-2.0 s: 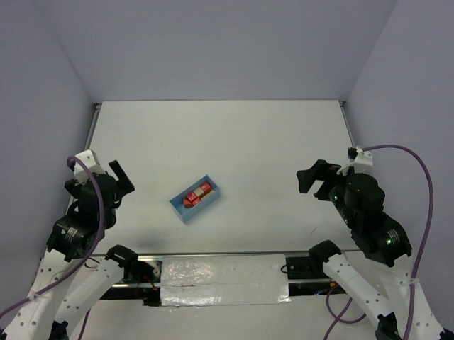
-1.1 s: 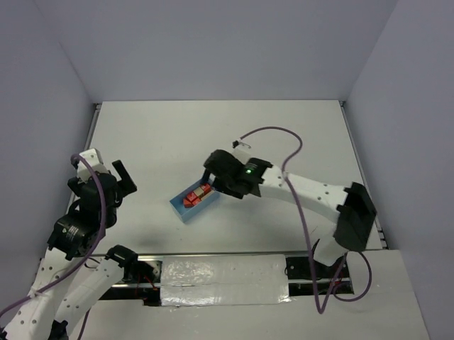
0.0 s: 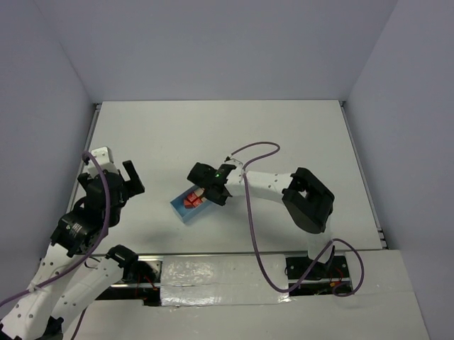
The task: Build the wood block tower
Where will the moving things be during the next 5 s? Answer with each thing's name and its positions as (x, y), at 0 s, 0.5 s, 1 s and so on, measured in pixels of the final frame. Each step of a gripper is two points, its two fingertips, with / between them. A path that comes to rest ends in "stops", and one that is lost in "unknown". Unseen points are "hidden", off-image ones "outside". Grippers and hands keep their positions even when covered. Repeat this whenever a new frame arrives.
blue plastic box: (196, 199) (219, 198) (251, 192) (252, 192) (250, 196) (248, 200) (250, 200) (252, 197) (259, 188) (252, 181) (277, 181)
red cube with marking: (192, 198) (223, 207) (259, 200) (258, 199) hidden hidden hidden hidden hidden (225, 199) (223, 200)
red cube: hidden (218, 190) (247, 187) (250, 184) hidden hidden hidden hidden hidden hidden (232, 169)
red cube: (197, 202) (215, 217) (251, 209) hidden hidden hidden hidden hidden hidden (241, 195) (238, 194)
red triangular block: (188, 204) (222, 219) (260, 207) hidden hidden hidden hidden hidden hidden (229, 190) (218, 189)
natural wood cube: (199, 192) (214, 203) (249, 199) (253, 193) hidden hidden hidden hidden hidden hidden (233, 181)
natural wood plank: (208, 196) (227, 193) (256, 186) hidden hidden hidden hidden hidden hidden hidden (219, 169)
robot's right gripper: (212, 195)/(219, 198) (231, 188)/(231, 188) (272, 179)/(272, 179) (259, 168)/(259, 168) (245, 175)/(248, 170) (222, 187)/(242, 175) (237, 190)/(260, 182) (237, 195)/(255, 188) (248, 180)/(267, 173) (238, 173)/(255, 166) (270, 174)/(289, 172)

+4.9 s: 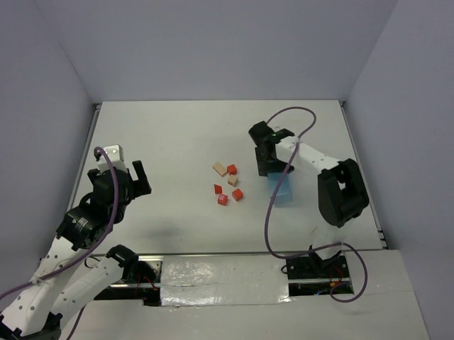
blue plastic box: (279, 184) (268, 164) (273, 157) (274, 157) (290, 149) (306, 141) (312, 137) stops
robot's left gripper: (117, 180)/(145, 175) (119, 180)/(146, 175) (122, 180)/(149, 176) (123, 180)/(150, 177) (123, 180)/(150, 177) (124, 180)/(152, 177) (128, 180)/(155, 178) (144, 174)/(170, 173) (218, 188)/(237, 194) (217, 195)/(231, 200) (221, 195)/(229, 198)
robot's right gripper: (270, 175)/(289, 172) (262, 156)/(274, 162) (278, 154)/(298, 160) (261, 147)/(278, 146) (267, 160)/(273, 160) (294, 143)/(294, 143) (296, 142)/(307, 141) (291, 115)/(316, 118) (273, 180)/(296, 182) (272, 183)/(295, 185) (270, 183)/(293, 184)

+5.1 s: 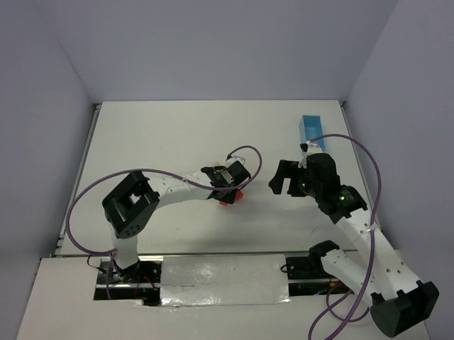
red cube with marking: (224, 200) (163, 154) (154, 147) (155, 150) (155, 153) hidden (155, 153) stops
red cube: hidden (232, 169) (232, 169) (232, 169) (232, 169) (232, 169) (232, 169) (232, 170) (231, 170) (198, 143) (166, 142)
robot's left gripper: (221, 196)/(229, 198) (163, 153)/(172, 151) (148, 142)/(156, 139) (147, 150)/(161, 143) (182, 128)/(203, 128) (218, 144)/(239, 146) (224, 162)/(242, 159) (223, 168)/(235, 165) (226, 166)/(234, 164) (194, 138)/(202, 133) (157, 141)/(164, 136)

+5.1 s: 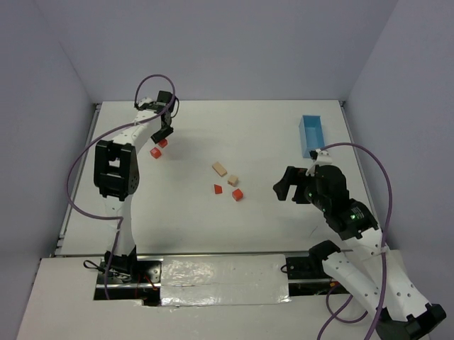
robot's left gripper: (156, 141)/(163, 137) (156, 146)/(162, 141) (153, 144)/(166, 136) (146, 134)/(163, 121) (147, 149)/(163, 135) (149, 151)/(165, 138) (150, 155)/(165, 143) (151, 154)/(165, 142) (153, 152)/(165, 142) (153, 154)/(169, 142) (168, 132)/(190, 124)

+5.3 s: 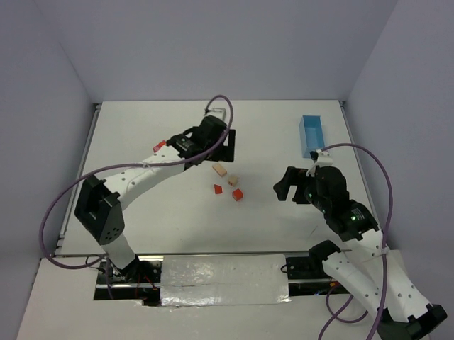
natural wood cube: (233, 181) (233, 181) (233, 181) (231, 180) (220, 169) (171, 147) (156, 145) stops
robot's left gripper: (207, 151)/(230, 153) (224, 171)/(241, 178) (224, 174)/(240, 181) (227, 176)/(234, 180) (219, 165)/(227, 167) (164, 144)/(172, 141) (150, 144)/(157, 140) stops

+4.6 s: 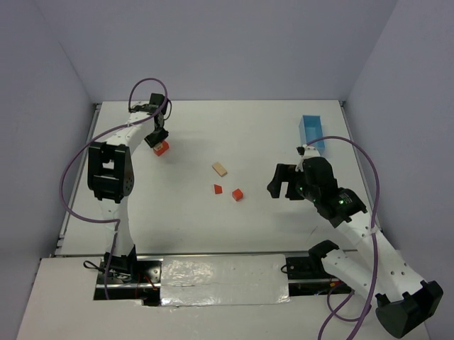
red cube: (238, 194) (238, 194) (238, 194) (238, 194) (238, 194) hidden (239, 198) (239, 198) (238, 197) (226, 172) hidden
robot's left gripper: (152, 146)/(158, 141) (150, 146)/(158, 140) (150, 149)/(160, 141) (148, 145)/(164, 133) (212, 164)/(233, 173) (235, 190)/(248, 204) (237, 185)/(249, 198) (238, 187)/(246, 196) (239, 189)/(244, 194) (226, 163)/(232, 168) (173, 100)/(180, 104)
robot's right gripper: (269, 186)/(292, 187) (268, 187)/(291, 187) (267, 188)/(290, 187) (266, 188)/(289, 188) (284, 178)/(309, 181) (289, 176)/(314, 181) (285, 178)/(310, 182) (284, 178)/(309, 182) stops

